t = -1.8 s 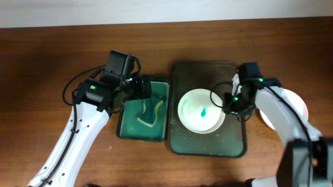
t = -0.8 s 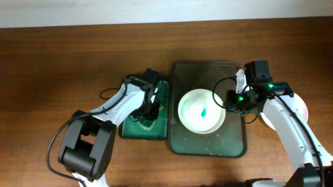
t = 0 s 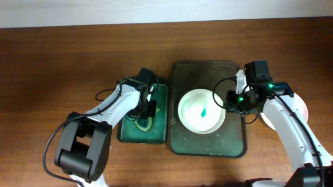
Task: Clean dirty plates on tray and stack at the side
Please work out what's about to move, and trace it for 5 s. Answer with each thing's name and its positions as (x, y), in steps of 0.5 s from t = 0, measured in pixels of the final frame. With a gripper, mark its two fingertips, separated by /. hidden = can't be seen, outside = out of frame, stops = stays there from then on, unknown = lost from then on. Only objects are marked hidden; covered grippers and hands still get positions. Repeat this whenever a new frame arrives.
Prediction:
white plate: (201, 111) (201, 111) (201, 111) (200, 113) (197, 111) (200, 110) (199, 110) (198, 110) (199, 109) (202, 105) (204, 101)
green and yellow sponge: (146, 117) (170, 107) (192, 101) (204, 115) (184, 104) (206, 119) (182, 118) (157, 116) (143, 115) stops
robot's left gripper: (146, 117)/(146, 117) (144, 101)/(144, 101) (192, 103)/(192, 103) (206, 113)/(206, 113) (184, 100)/(184, 100) (207, 117)/(207, 117) (175, 105)/(175, 105) (142, 92)/(142, 92) (131, 104)/(157, 101) (128, 101)/(155, 98) (128, 100)/(155, 98)
robot's right gripper: (224, 106)/(232, 107) (228, 108)/(232, 108) (221, 113)/(226, 114) (220, 115)/(221, 115) (218, 116)/(219, 116) (220, 116)/(221, 117) (217, 115)/(218, 116) (218, 116)/(219, 116) (223, 110)/(223, 110) (234, 105)/(234, 105) (226, 103)/(226, 103)

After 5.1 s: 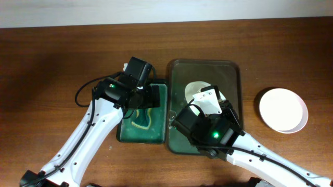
white plate: (206, 100) (209, 97) (213, 94) (219, 90) (275, 100) (286, 107) (286, 108) stops
robot's left gripper: (128, 100)/(155, 98) (128, 100)/(155, 98) (128, 100)/(155, 98) (128, 100)/(155, 98) (128, 101)/(155, 98) (128, 101)/(155, 98) (128, 100)/(155, 98) (128, 100)/(155, 98) (128, 100)/(155, 98) (103, 96)/(129, 89) (75, 121)/(97, 112)
robot's right gripper: (227, 102)/(227, 102) (230, 98)/(230, 98) (232, 97)/(232, 97) (233, 96)/(233, 96) (303, 109)/(303, 109) (273, 95)/(283, 104) (238, 96)/(268, 92) (223, 120)/(249, 111) (220, 119)/(246, 110) stops

